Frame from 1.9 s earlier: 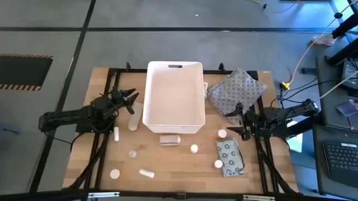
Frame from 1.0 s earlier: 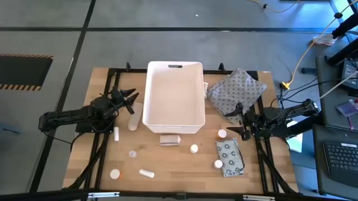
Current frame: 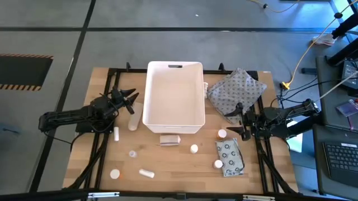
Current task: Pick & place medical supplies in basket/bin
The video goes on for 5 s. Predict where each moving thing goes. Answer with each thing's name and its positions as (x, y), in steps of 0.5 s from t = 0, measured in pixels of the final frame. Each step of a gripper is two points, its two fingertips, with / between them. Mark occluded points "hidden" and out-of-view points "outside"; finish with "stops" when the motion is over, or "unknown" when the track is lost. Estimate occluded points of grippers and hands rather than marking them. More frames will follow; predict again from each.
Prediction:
robot's left gripper: (137, 90)/(139, 93) (137, 90)/(139, 93) (137, 90)/(139, 93) (137, 90)/(139, 93) (137, 90)/(139, 93) (137, 90)/(139, 93) (136, 89)/(139, 93) (136, 89)/(139, 93) (135, 87)/(139, 92) (135, 89)/(139, 94) (133, 101)/(138, 104)

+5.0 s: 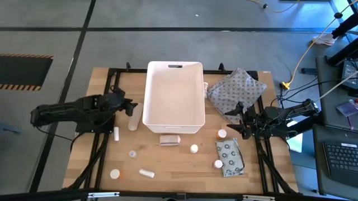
long beige bandage roll: (135, 116) (135, 116) (136, 118) (131, 105) (140, 92) (159, 79) hidden hidden hidden hidden (172, 93)
robot's left gripper: (133, 101)/(138, 104) (133, 111)/(138, 114) (137, 116)/(140, 118) (142, 112)/(142, 112) (129, 77)/(129, 77) (158, 64)/(158, 65) (175, 89)/(175, 89) (172, 96)/(172, 97) (173, 94)/(173, 96) (172, 82)/(173, 87) (173, 87)/(173, 93)

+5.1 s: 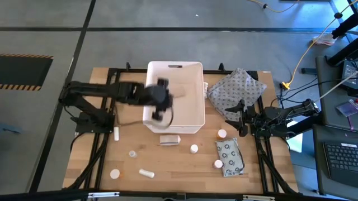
robot's left gripper: (174, 98)/(173, 103) (171, 138)/(168, 144) (174, 150)/(170, 154) (177, 146)/(173, 151) (179, 148)/(176, 153) (178, 144)/(175, 153) (178, 143)/(176, 153) (174, 138)/(172, 146) (172, 135)/(171, 141) (171, 136)/(170, 139) (166, 148)/(166, 148)

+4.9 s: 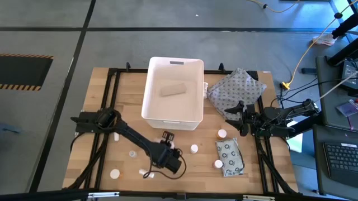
short beige bandage roll: (164, 143) (171, 133) (176, 98) hidden hidden hidden (184, 82) stops
robot's left gripper: (167, 145)/(166, 146) (171, 146)/(171, 146) (175, 95)/(175, 95) (178, 76)/(178, 76) (178, 81)/(178, 81) (177, 78)/(177, 79) (177, 75)/(176, 79) (176, 69)/(175, 74) (172, 75)/(172, 80) (155, 92)/(155, 98) (146, 89)/(147, 94)

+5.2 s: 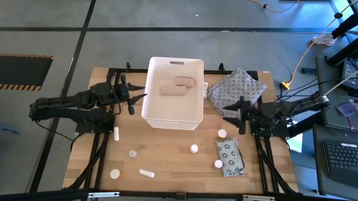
orange pill bottle with white cap: (222, 135) hidden hidden hidden hidden hidden hidden hidden hidden (202, 131) (187, 102)
robot's right gripper: (222, 118)/(223, 109) (214, 132)/(217, 124) (217, 137)/(223, 130) (219, 139)/(225, 132) (218, 140)/(226, 130) (218, 139)/(226, 130) (218, 138)/(226, 130) (220, 137)/(224, 132) (221, 141)/(226, 136) (206, 139)/(206, 131) (189, 103)/(190, 93)

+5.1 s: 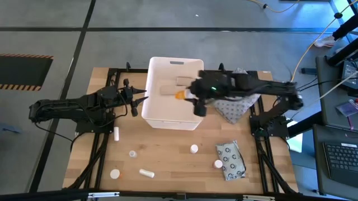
robot's right gripper: (184, 100)/(185, 91) (173, 98)/(172, 90) (176, 109)/(175, 102) (178, 110)/(178, 104) (177, 104)/(180, 98) (177, 100)/(181, 94) (177, 102)/(181, 95) (175, 96)/(179, 88) (182, 104)/(187, 93) (199, 135)/(202, 122) (212, 141)/(215, 130)

